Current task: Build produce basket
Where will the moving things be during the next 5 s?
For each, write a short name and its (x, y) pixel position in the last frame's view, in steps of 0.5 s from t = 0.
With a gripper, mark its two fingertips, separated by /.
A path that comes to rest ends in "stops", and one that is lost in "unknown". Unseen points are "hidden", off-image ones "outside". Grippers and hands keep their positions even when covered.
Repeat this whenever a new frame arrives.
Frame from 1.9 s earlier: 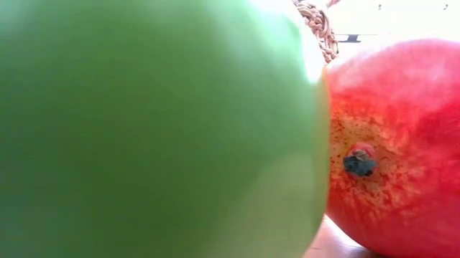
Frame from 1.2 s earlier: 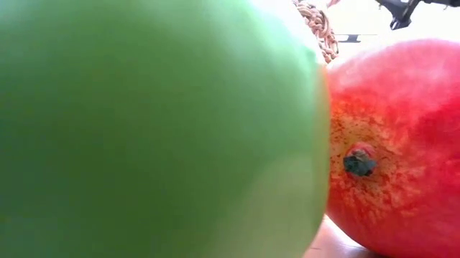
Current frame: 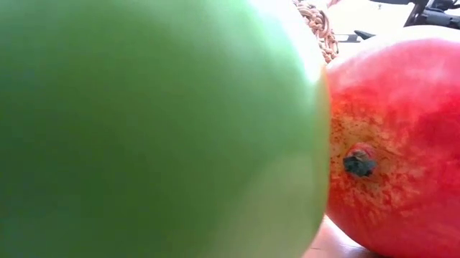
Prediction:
robot's left gripper: (102, 15)/(100, 9) (105, 18)/(103, 7) (108, 20)/(105, 9) (67, 74)/(59, 62) (41, 117)/(21, 109) (57, 109)/(42, 103) (76, 110)/(47, 106) (73, 135)/(40, 141) (72, 144)/(44, 153) (60, 143)/(38, 150) (45, 87)/(31, 79)
robot's right gripper: outside/(353, 29) outside/(358, 15) (370, 1)/(359, 20) (358, 32)/(354, 39) stops

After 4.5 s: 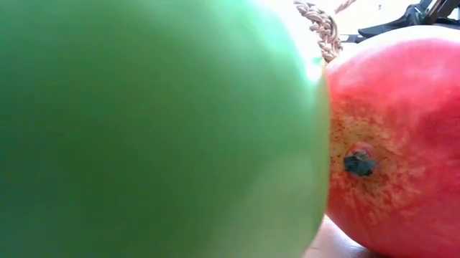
robot's left gripper: (60, 143)/(38, 150) (45, 87)/(31, 79) outside outside outside outside outside outside outside outside outside

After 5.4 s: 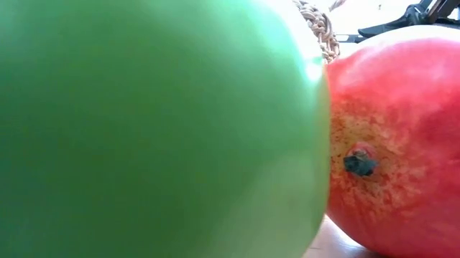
robot's left gripper: (279, 30)/(267, 41) (276, 64)/(261, 66) (247, 96)/(235, 93) (225, 100)/(215, 89) (214, 97)/(205, 83) (246, 38)/(247, 13) outside outside (119, 27)/(123, 16) (96, 88)/(103, 80) (93, 114)/(110, 109)

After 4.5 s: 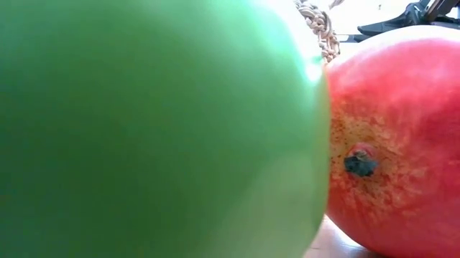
woven wicker basket: (261, 43) (264, 43) (266, 43) (269, 43) stops
robot's left gripper: (96, 88)/(103, 80) (93, 114)/(110, 109) (101, 123)/(127, 114) (102, 137)/(127, 134) (98, 141)/(120, 139) (97, 132)/(119, 127) (116, 98)/(137, 83) (142, 33)/(151, 7) outside outside outside

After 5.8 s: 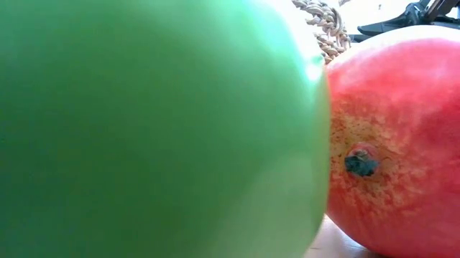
robot's left gripper: outside outside outside outside outside (273, 55)/(297, 29) (246, 97)/(276, 81) (242, 99)/(279, 79) (260, 73)/(296, 40) outside outside

